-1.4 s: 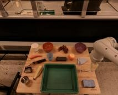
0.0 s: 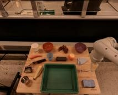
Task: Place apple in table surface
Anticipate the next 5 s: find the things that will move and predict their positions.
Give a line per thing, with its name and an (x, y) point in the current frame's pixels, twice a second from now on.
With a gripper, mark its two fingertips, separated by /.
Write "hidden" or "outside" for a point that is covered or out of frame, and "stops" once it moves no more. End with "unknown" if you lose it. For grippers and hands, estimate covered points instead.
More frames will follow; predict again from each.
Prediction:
robot's right gripper: (92, 69)/(89, 56) (92, 69)/(89, 56) (92, 69)/(89, 56) (90, 68)/(87, 55) (89, 67)/(85, 54) (87, 65)/(84, 53) (84, 64)/(81, 52) (84, 64)/(80, 52) (82, 63)/(78, 51) (81, 62)/(76, 51) (80, 62)/(75, 51)

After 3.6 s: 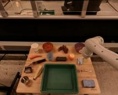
robot's right gripper: (83, 63)/(79, 52) (82, 63)/(77, 51) (81, 62)/(76, 51) (80, 62)/(75, 51) (80, 61)/(74, 51) (79, 61)/(74, 51) (80, 61)/(74, 51) (79, 60)/(73, 51) (78, 60)/(73, 51) (78, 60)/(72, 51) (78, 61)/(72, 52)

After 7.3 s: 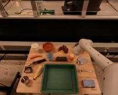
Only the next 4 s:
red-yellow apple: (71, 57) (71, 56) (72, 55) (72, 54) (72, 54) (72, 55) (72, 56) stops
robot's right gripper: (74, 60)/(68, 50) (72, 57)/(69, 53) (72, 55)/(71, 53) (73, 53)/(72, 50) (72, 54)/(71, 51) (72, 56)/(70, 53) (73, 58)/(70, 51) (74, 59)/(69, 50) (74, 59)/(68, 50)

